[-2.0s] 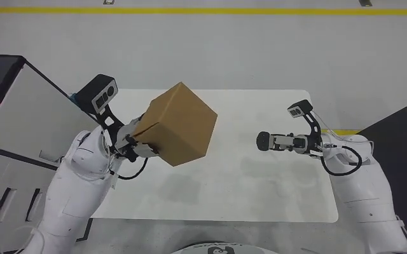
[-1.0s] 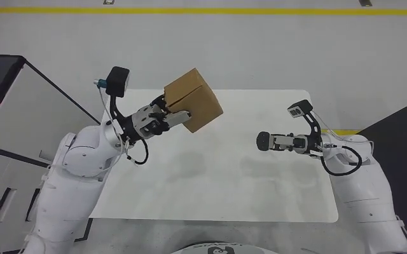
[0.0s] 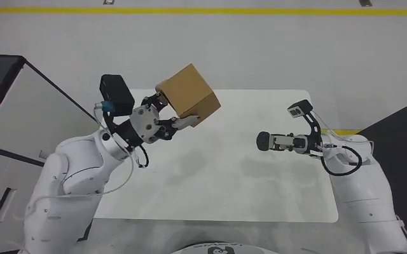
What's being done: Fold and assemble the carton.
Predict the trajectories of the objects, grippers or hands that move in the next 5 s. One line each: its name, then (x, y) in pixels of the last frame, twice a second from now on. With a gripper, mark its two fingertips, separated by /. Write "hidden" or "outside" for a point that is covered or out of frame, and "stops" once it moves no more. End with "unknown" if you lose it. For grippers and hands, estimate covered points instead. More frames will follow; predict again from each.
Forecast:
brown cardboard carton: (188, 95) (191, 98) (194, 100) (196, 101) (198, 101) (188, 91) (185, 92) (182, 93) (174, 90) (173, 83) (175, 84)
robot's left gripper: (176, 84)/(198, 115) (179, 88)/(206, 124) (176, 92)/(199, 115) (186, 97)/(197, 109) (190, 101)/(192, 103) (190, 101)/(178, 89) (193, 111)/(166, 83) (191, 112)/(163, 78) (187, 111)/(160, 71) (186, 109)/(159, 68) (187, 107)/(161, 67)

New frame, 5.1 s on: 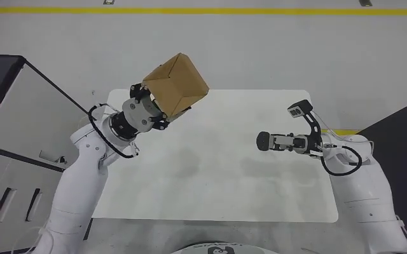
brown cardboard carton: (176, 86) (186, 96) (194, 105) (200, 112) (195, 101) (191, 98) (188, 95) (182, 92) (180, 91) (184, 94) (184, 91)
robot's left gripper: (190, 109)/(162, 69) (196, 116)/(169, 79) (199, 119)/(178, 94) (202, 120)/(189, 108) (187, 95)/(189, 109) (186, 89)/(191, 112) (177, 82)/(188, 112) (174, 84)/(181, 114) (168, 77)/(186, 117) (167, 72)/(191, 117) (172, 77)/(191, 117)

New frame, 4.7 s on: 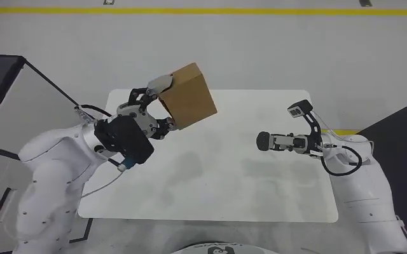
brown cardboard carton: (186, 96) (183, 88) (181, 90) (179, 93) (180, 99) (182, 102) (180, 101) (170, 97) (165, 96) (160, 99) (155, 101)
robot's left gripper: (171, 76)/(192, 117) (166, 71)/(188, 109) (169, 85)/(181, 103) (173, 92)/(183, 105) (176, 107)/(181, 106) (181, 111)/(179, 100) (177, 112)/(181, 102) (156, 102)/(176, 107) (148, 97)/(175, 108) (130, 95)/(170, 122) (130, 93)/(169, 120)

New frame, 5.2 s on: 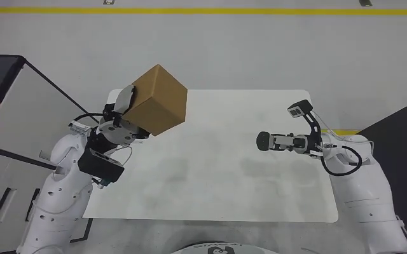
brown cardboard carton: (156, 102) (162, 104) (168, 109) (177, 129) (183, 138) (188, 147) (194, 157) (202, 159) (206, 158) (210, 154) (212, 153)
robot's left gripper: (132, 91)/(169, 118) (151, 91)/(174, 121) (156, 92)/(173, 123) (172, 117)/(179, 148) (172, 117)/(179, 147) (185, 136)/(189, 166) (189, 141)/(191, 171) (200, 148)/(200, 176) (202, 145)/(202, 172) (207, 142)/(207, 167) (209, 139)/(209, 162)

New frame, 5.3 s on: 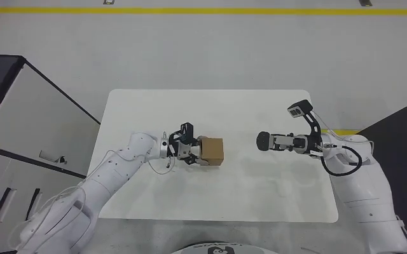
robot's left gripper: (208, 140)/(209, 163) (206, 143)/(207, 165) (207, 144)/(208, 166) (208, 146)/(208, 168) (207, 143)/(207, 171) (203, 138)/(204, 171) (196, 137)/(197, 172) (184, 130)/(185, 169) (172, 131)/(172, 175) stops

